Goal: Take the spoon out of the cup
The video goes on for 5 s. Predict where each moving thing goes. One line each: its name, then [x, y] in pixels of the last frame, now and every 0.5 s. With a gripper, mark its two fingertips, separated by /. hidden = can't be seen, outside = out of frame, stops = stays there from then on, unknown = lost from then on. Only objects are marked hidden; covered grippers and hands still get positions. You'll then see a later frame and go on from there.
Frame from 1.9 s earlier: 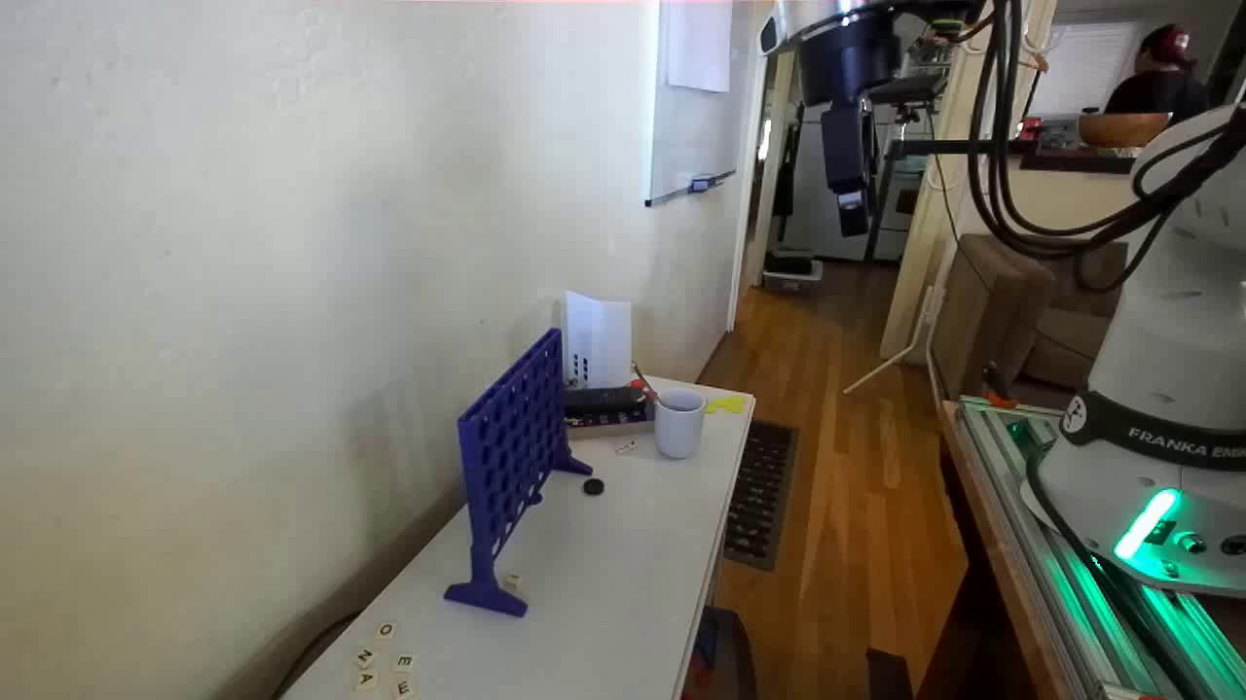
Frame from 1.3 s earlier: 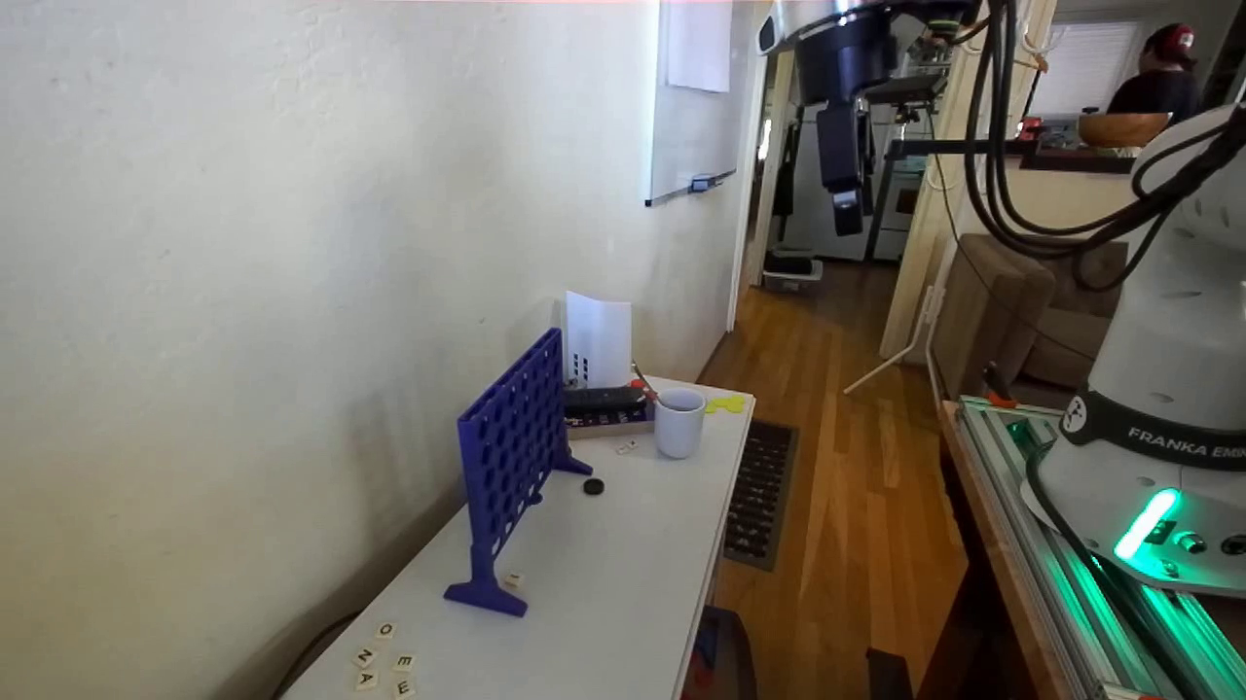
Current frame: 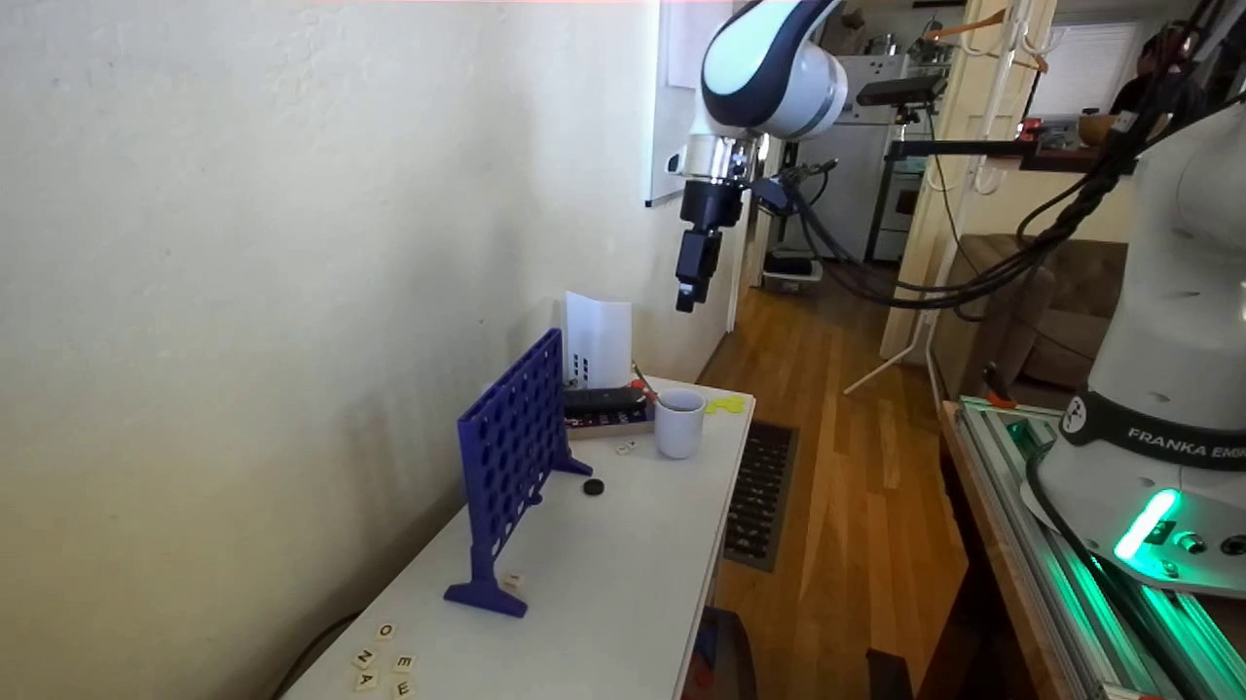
gripper: [699, 299]/[686, 309] [688, 305]/[673, 315] [656, 310]/[646, 323] [644, 304]/[641, 317] [667, 320]/[668, 336] [662, 322]/[665, 339] [651, 327]/[655, 344] [652, 338]/[658, 357] [647, 345]/[655, 364] [642, 354]/[650, 372] [637, 361]/[644, 376]

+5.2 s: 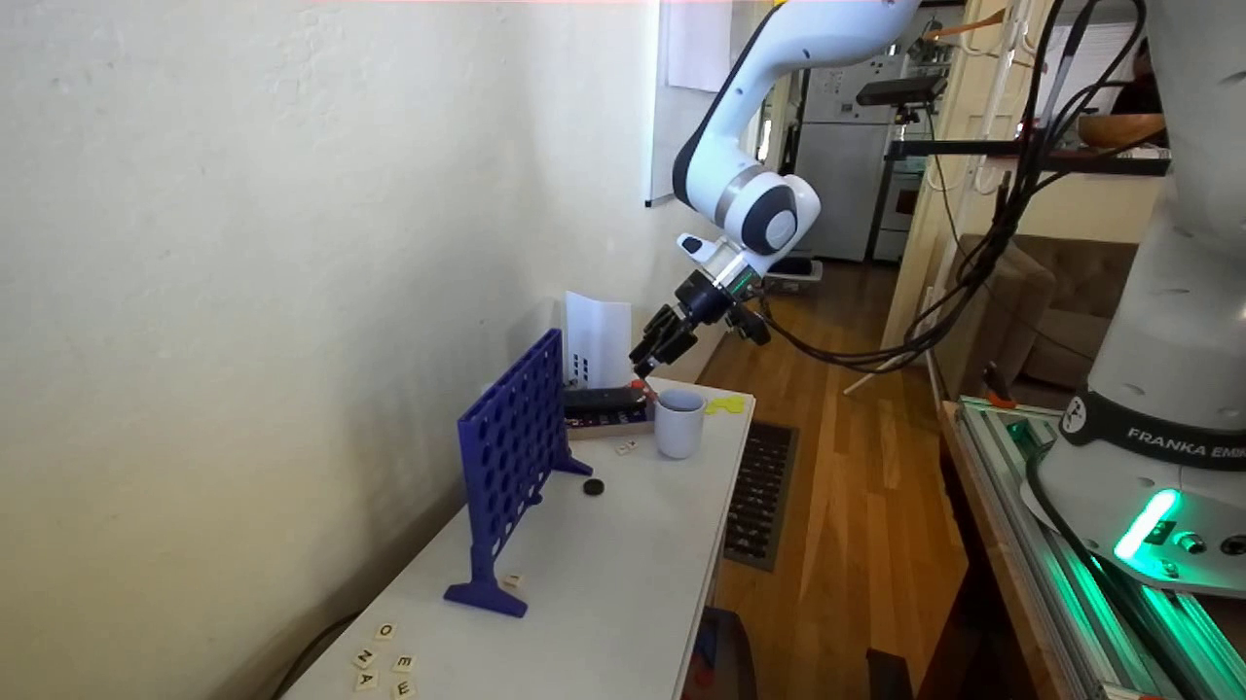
metal spoon: [660, 402] [660, 402] [660, 402] [660, 402] [660, 402] [660, 403] [662, 404] [662, 404] [664, 401] [670, 383] [676, 366]
gripper: [636, 362]/[641, 375] [635, 360]/[641, 371] [636, 365]/[642, 376] [633, 367]/[637, 376] [630, 365]/[634, 373] [632, 368]/[635, 377] [633, 375]/[635, 380] [635, 373]/[636, 378] [636, 367]/[638, 372] [644, 349]/[645, 353] [652, 319]/[654, 325]

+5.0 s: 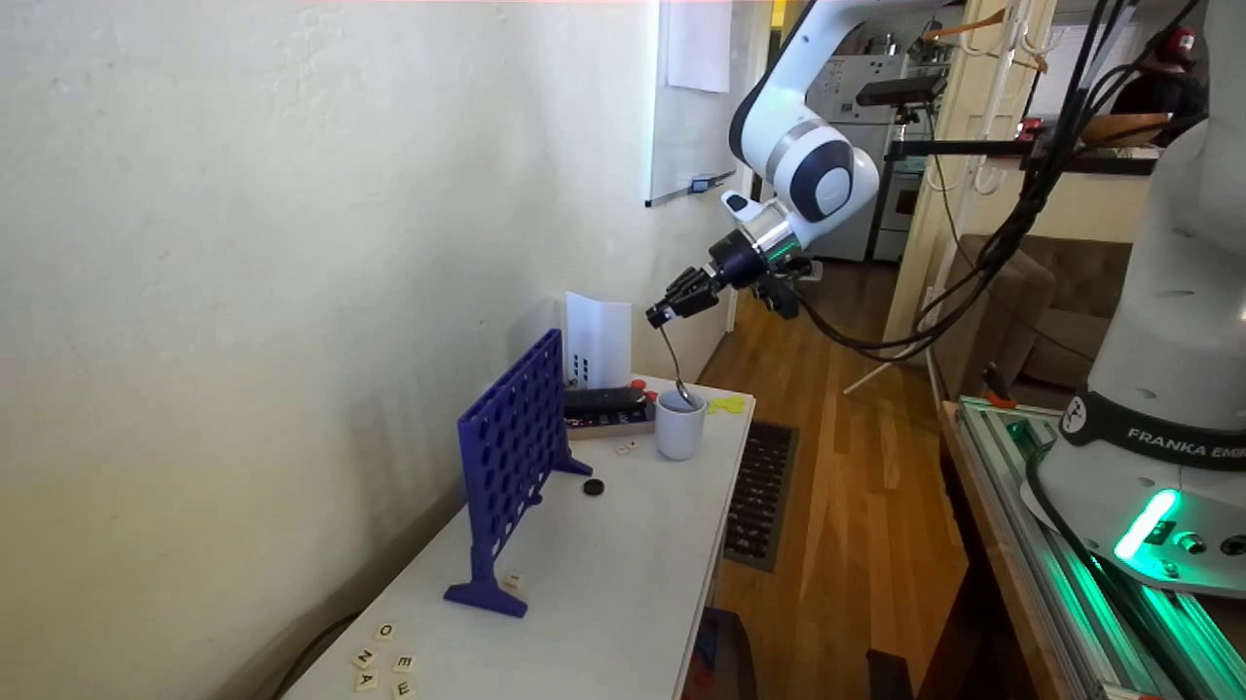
metal spoon: [676, 366] [678, 358] [679, 369] [673, 409] [667, 448] [670, 476] [676, 500] [679, 515] hidden hidden hidden
gripper: [652, 319]/[654, 325] [655, 313]/[662, 324] [636, 345]/[649, 361] [608, 392]/[623, 406] [642, 465]/[656, 477] [642, 464]/[655, 476] [669, 515]/[685, 525] [667, 535]/[684, 543] [670, 551]/[688, 556] [652, 545]/[686, 552] [651, 514]/[719, 536]

